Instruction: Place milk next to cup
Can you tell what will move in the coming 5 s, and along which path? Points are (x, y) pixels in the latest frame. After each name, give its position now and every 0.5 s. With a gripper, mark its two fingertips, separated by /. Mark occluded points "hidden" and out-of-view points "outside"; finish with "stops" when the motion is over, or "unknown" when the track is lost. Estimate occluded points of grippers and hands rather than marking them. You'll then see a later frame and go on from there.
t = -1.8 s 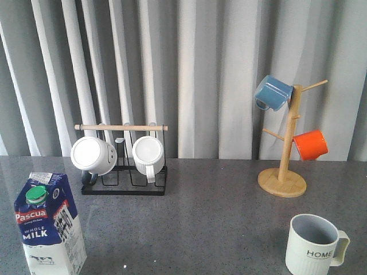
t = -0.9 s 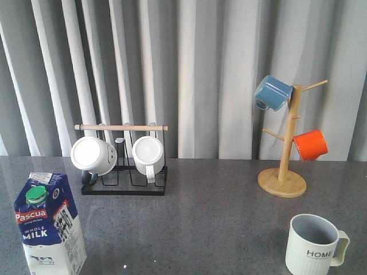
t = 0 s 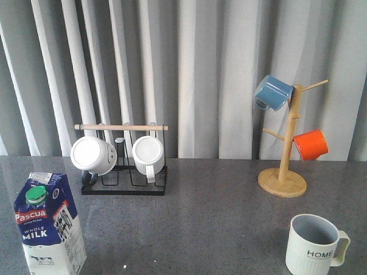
white HOME mug: (315, 245) (315, 245) (315, 245) (315, 245) (315, 245) (315, 245) (315, 245) (315, 245) (286, 240) (240, 232) (213, 237)
robot's right gripper: outside outside outside outside outside (359, 264)/outside (353, 263)/outside (347, 260)/outside (339, 245)/(355, 244) (278, 225)/(279, 225) (231, 234)/(234, 234)

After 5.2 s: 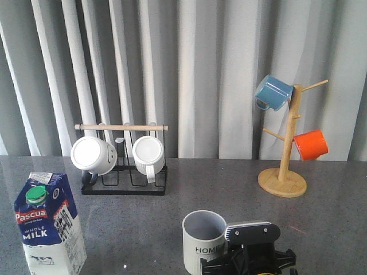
blue and white milk carton: (50, 227) (50, 227) (50, 227) (50, 227) (50, 227) (50, 227) (50, 227) (51, 227) (58, 215) (65, 204) (90, 202)
robot's left gripper: outside outside outside outside outside outside outside/(35, 167) (29, 208)/(62, 205) (39, 201)/(56, 200) (44, 192)/(62, 191) (94, 157)/(112, 157)
robot's right gripper: (231, 237)/(237, 236) (243, 242)/(261, 238) (321, 178)/(343, 172) outside stops

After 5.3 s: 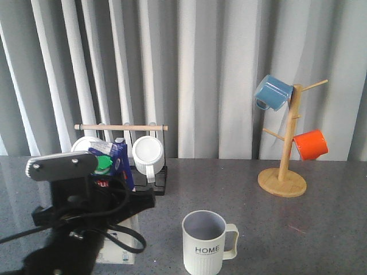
blue and white milk carton: (110, 203) (142, 218) (157, 224) stops
robot's left gripper: (99, 180)/(119, 177) (154, 198)/(173, 197) (150, 204)/(168, 202) (148, 205)/(167, 202) (149, 205)/(168, 202) (138, 202)/(178, 199) (116, 109)/(119, 108) (183, 61)/(183, 61) (210, 231)/(210, 231) outside outside

